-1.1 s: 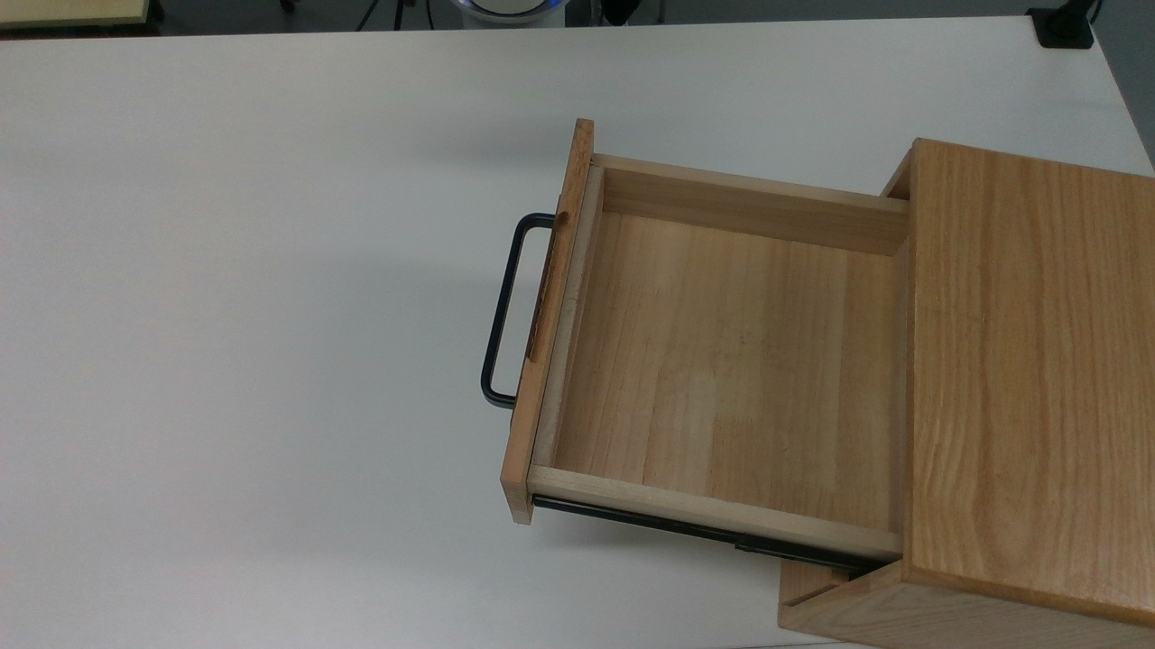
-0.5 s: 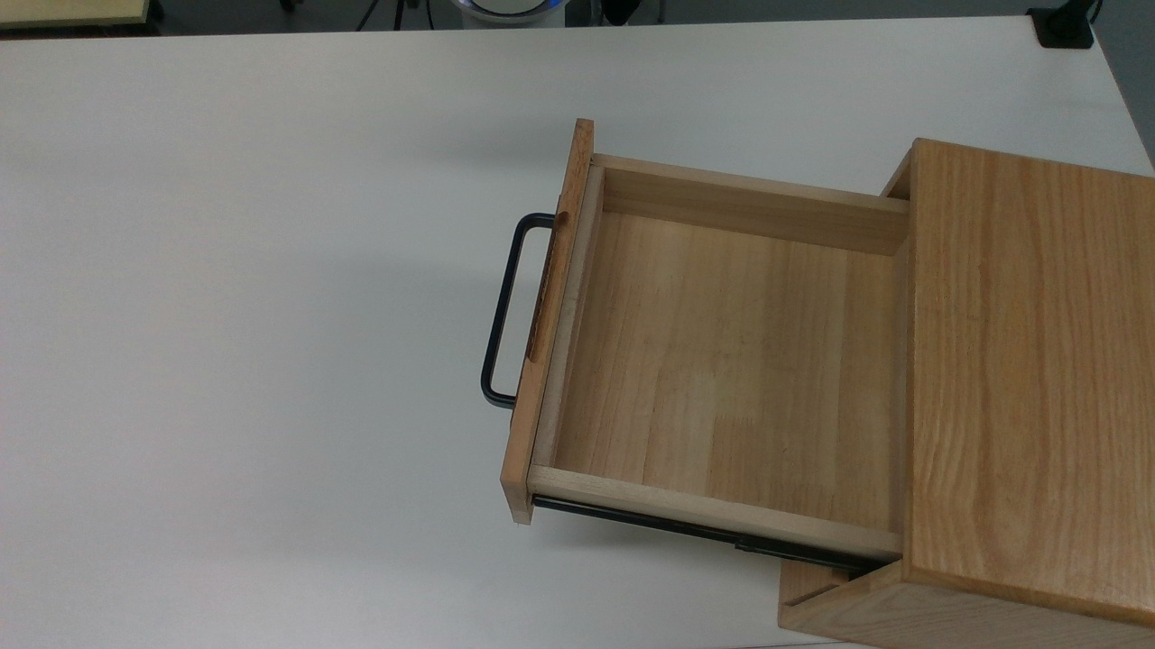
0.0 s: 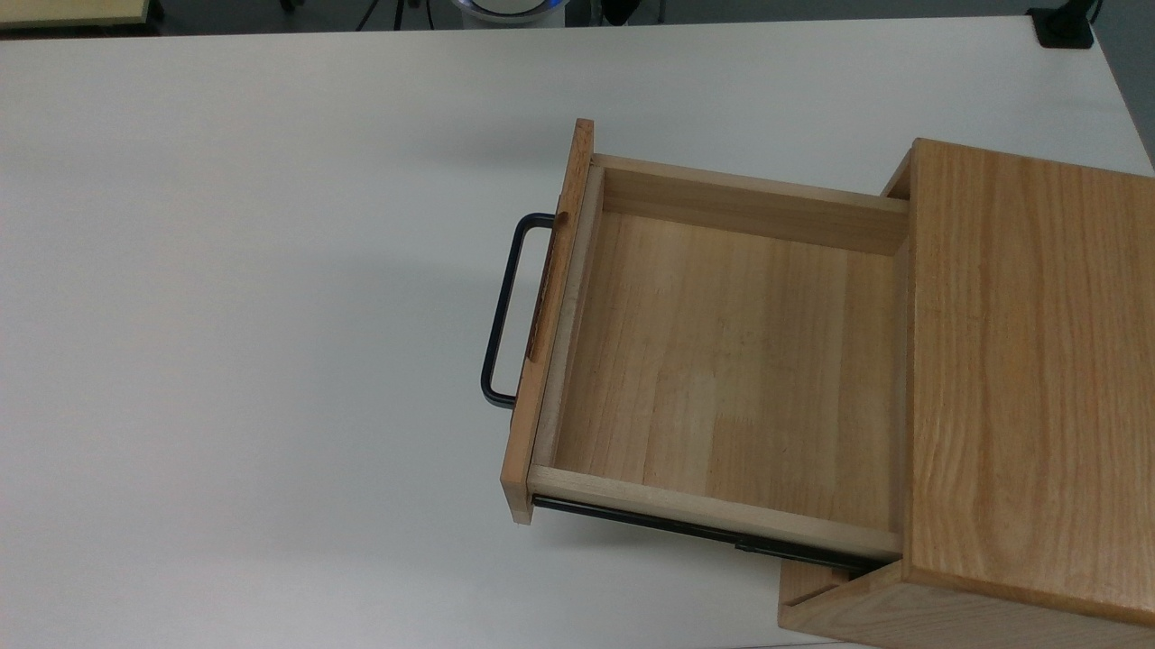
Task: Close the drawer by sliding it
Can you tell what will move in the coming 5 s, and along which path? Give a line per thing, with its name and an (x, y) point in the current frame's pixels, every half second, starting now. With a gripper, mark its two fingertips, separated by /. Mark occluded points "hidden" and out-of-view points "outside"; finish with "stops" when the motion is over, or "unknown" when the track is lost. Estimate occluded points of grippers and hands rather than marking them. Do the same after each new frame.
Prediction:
wooden drawer with black handle: (720, 357) (720, 357) (720, 357) (720, 357) (720, 357) (737, 359) (798, 368) (865, 379) (951, 392) (1030, 404) (1063, 409)
gripper: (311, 7)/(415, 8) (309, 40)/(414, 22) (291, 150)/(371, 148) (337, 288)/(338, 288) (424, 324)/(424, 324) (449, 345)/(449, 345) (522, 357)/(522, 357) (571, 373)/(571, 374) (654, 401)/(654, 401) (723, 415)/(723, 415) (756, 419)/(757, 419)

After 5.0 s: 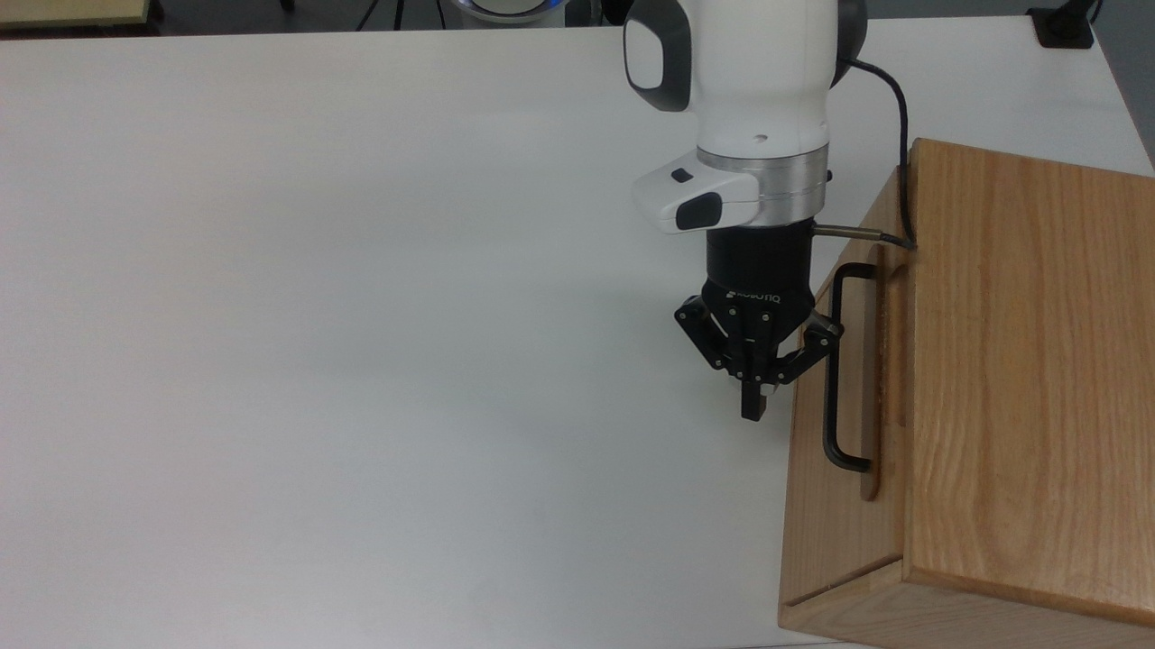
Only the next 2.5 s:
gripper: (756, 419)/(757, 419) (761, 417)/(762, 417) (765, 416)/(766, 416) (660, 404)/(660, 404) (492, 252)/(493, 252) (477, 105)/(478, 105)

